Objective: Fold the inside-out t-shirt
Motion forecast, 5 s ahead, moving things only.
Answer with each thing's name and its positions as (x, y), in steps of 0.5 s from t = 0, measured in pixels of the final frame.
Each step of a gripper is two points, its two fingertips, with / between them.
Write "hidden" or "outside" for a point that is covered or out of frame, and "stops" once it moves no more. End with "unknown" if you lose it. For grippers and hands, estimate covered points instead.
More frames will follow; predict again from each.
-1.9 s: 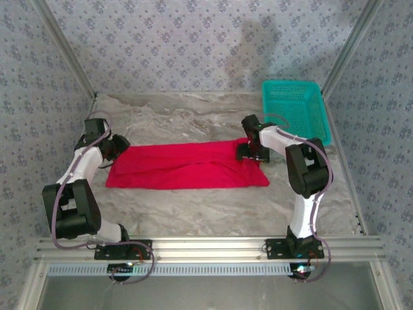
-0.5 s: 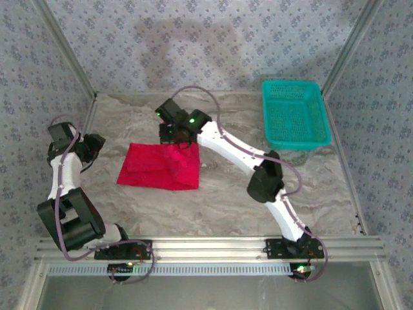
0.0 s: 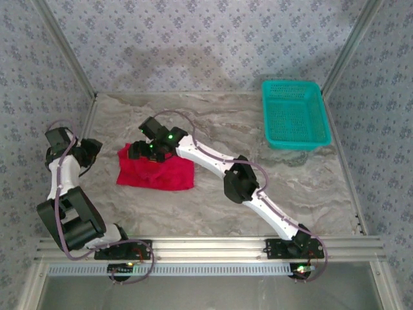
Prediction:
red t-shirt: (157, 167) (157, 167) (169, 166) (207, 163) (213, 162) (212, 162) (207, 170) (205, 177) (206, 178) stops
robot's left gripper: (98, 151)/(100, 146) (126, 153)/(129, 149) (162, 161)/(166, 158) (210, 151)/(215, 149) (199, 159)/(203, 158) (159, 131)/(164, 128) (178, 166)/(182, 163) (167, 156)/(176, 153) (162, 172)/(172, 167) (173, 168)/(182, 162) (175, 168)/(182, 165)
robot's right gripper: (132, 156)/(149, 158) (172, 141)/(173, 141) (195, 160)/(195, 160) (237, 169)/(237, 169) (241, 169)/(241, 169) (229, 161)/(235, 162) (223, 160)/(229, 161) (210, 146)/(231, 147) (209, 150)/(217, 149) (214, 152)/(217, 152) (214, 152)/(216, 152)

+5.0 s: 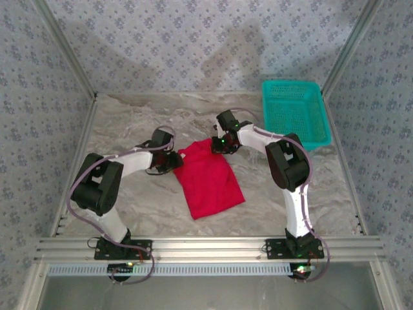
red t-shirt: (208, 179) (211, 179) (215, 180) (215, 180) (206, 135) (198, 90) (200, 152) (199, 157) (198, 153) stops
robot's left gripper: (175, 168)/(182, 165) (193, 158)/(193, 158) (195, 159)/(195, 159) (194, 157)/(194, 157) (188, 145)/(188, 145) (179, 87)/(179, 87) (179, 172)/(179, 172) (178, 150)/(178, 150) (175, 143)/(183, 142) (177, 138)/(185, 136) (182, 157)/(191, 154)
robot's right gripper: (214, 152)/(216, 152) (214, 151)/(217, 151) (218, 146)/(231, 146) (221, 151)/(226, 151) (217, 130)/(217, 130) (217, 79)/(217, 79) (218, 166)/(219, 166) (216, 140)/(217, 141) (213, 143)/(225, 144) (214, 139)/(217, 141) (216, 153)/(218, 155)

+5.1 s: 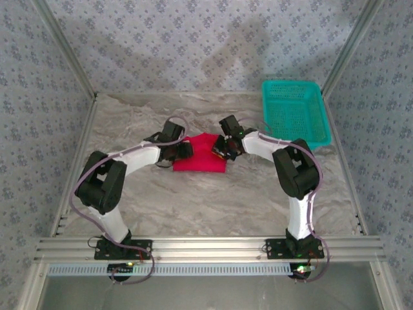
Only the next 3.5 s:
red t-shirt: (200, 154) (199, 150) (193, 125) (189, 110) stops
robot's left gripper: (180, 154)/(190, 152) (150, 147)/(165, 141) (136, 157)/(151, 149) (126, 158)/(147, 149) (108, 163)/(131, 156) (112, 159)/(135, 156) (112, 152)/(136, 150) (116, 150)/(138, 148)
robot's right gripper: (215, 152)/(219, 154) (191, 151)/(204, 156) (180, 116)/(189, 122) (182, 106)/(196, 115) (248, 133)/(272, 132) (287, 160)/(310, 165) (278, 152)/(300, 155) (277, 148)/(299, 149)

